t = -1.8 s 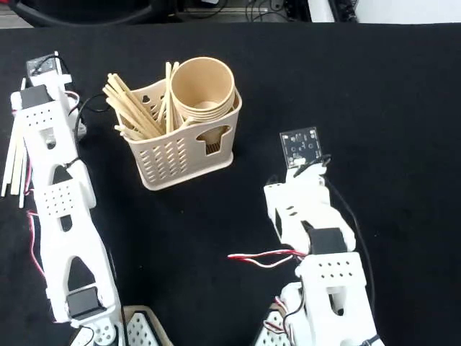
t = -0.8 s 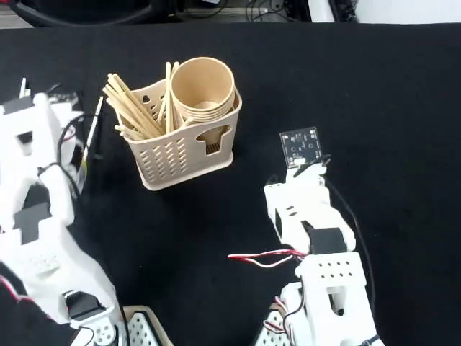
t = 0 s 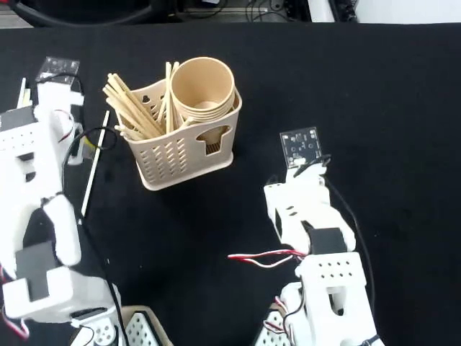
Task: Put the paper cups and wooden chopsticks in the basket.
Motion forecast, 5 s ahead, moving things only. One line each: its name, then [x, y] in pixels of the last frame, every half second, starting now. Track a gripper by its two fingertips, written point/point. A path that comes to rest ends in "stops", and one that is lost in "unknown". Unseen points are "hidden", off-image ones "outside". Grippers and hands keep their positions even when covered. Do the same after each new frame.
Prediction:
wooden chopstick: [94, 167] [94, 167] [94, 168] [78, 170] [73, 137] [64, 105] [54, 78] [69, 60] [113, 59] [134, 108] [137, 122]
left gripper: [63, 138]/[89, 141] [79, 125]/[101, 127] [92, 119]/[105, 120] [84, 119]/[89, 120] [62, 96]/[68, 95] [32, 58]/[39, 56] [4, 16]/[10, 13] [18, 3]/[22, 0] [85, 25]/[95, 22] [118, 58]/[141, 55] [53, 84]/[88, 77]
right gripper: [285, 186]/[291, 186] [285, 186]/[291, 186] [285, 186]/[291, 186] [285, 186]/[291, 186] [285, 186]/[291, 186] [285, 186]/[291, 186] [282, 188]/[288, 187] [276, 190]/[282, 190] stops

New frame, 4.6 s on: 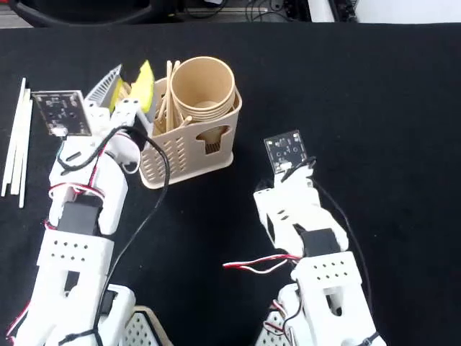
wooden chopstick: [26, 154] [26, 154] [26, 154] [26, 154] [26, 154] [26, 154] [26, 154] [29, 152] [35, 147] [19, 146] [12, 133]
left gripper: [121, 64]/[147, 61] [36, 89]/[73, 81] [0, 136]/[7, 129] [0, 144]/[17, 140] [1, 130]/[21, 125] [4, 132]/[27, 127] [8, 133]/[32, 129] [17, 134]/[38, 131] [33, 133]/[43, 132] [13, 121]/[19, 120] [5, 110]/[12, 108]

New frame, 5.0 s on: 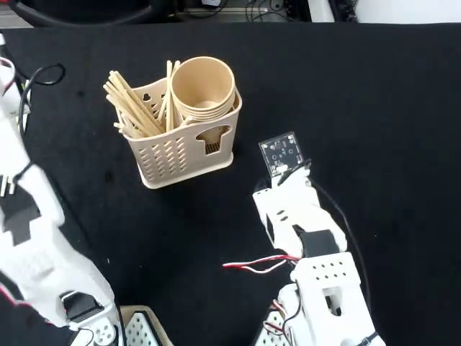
wooden chopstick: [12, 133] [19, 131] [45, 110] [71, 88] [97, 66] [116, 87] [134, 107] [145, 119] stops
left gripper: [5, 110]/[12, 108] [3, 108]/[10, 105] [34, 96]/[42, 93] [65, 84]/[74, 81] [97, 72]/[106, 69] [59, 97]/[76, 93] [22, 122]/[47, 117] [1, 139]/[28, 134] [2, 145]/[26, 141] [11, 131]/[29, 128] [20, 120]/[33, 117]

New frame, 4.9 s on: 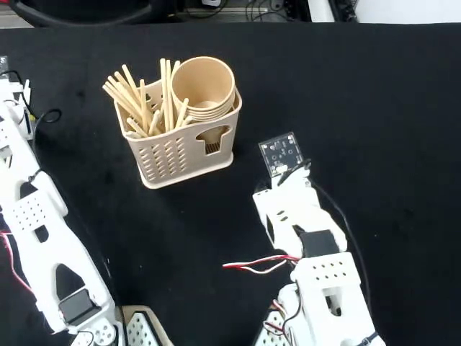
wooden chopstick: [21, 141] [24, 141] hidden [30, 143] hidden [50, 138] [43, 113] [46, 85] [63, 64] [94, 83] [129, 111]
left gripper: [19, 120]/[32, 117] [25, 121]/[36, 119] [32, 122]/[40, 121] [32, 124]/[41, 122] [36, 124]/[43, 123] [46, 107]/[53, 105] [39, 90]/[46, 88] [39, 69]/[46, 66] [64, 66]/[74, 65] [77, 75]/[92, 71] [86, 85]/[107, 77]

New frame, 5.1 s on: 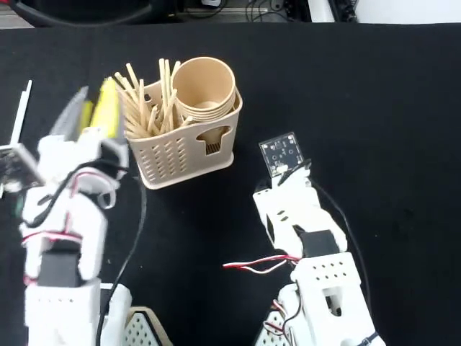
wooden chopstick: [12, 143] [12, 143] [12, 143] [12, 143] [13, 145] hidden [27, 146] [14, 127] [14, 133] [36, 122] [74, 88]
wooden chopstick: [18, 130] [18, 130] [18, 130] [19, 130] [26, 129] [34, 129] stops
left gripper: [87, 86]/[110, 78] [56, 102]/[77, 95] [25, 117]/[44, 113] [1, 130]/[18, 127] [8, 129]/[21, 126] [17, 125]/[25, 123] [22, 121]/[28, 119] [4, 91]/[9, 89] [0, 97]/[2, 93] [24, 100]/[29, 96] [67, 82]/[77, 80]

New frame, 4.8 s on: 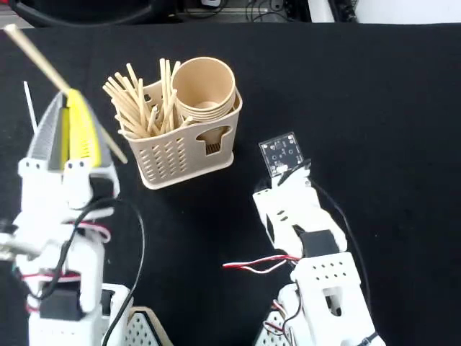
wooden chopstick: [67, 93] [84, 79] [102, 66] [121, 77] [138, 112] stops
left gripper: [61, 91]/[72, 89] [75, 68]/[84, 66] [88, 46]/[96, 44] [101, 44]/[114, 41] [87, 73]/[112, 69] [4, 102]/[31, 97] [11, 121]/[37, 116] [19, 128]/[40, 123] [27, 118]/[39, 114] [37, 117]/[44, 115] outside

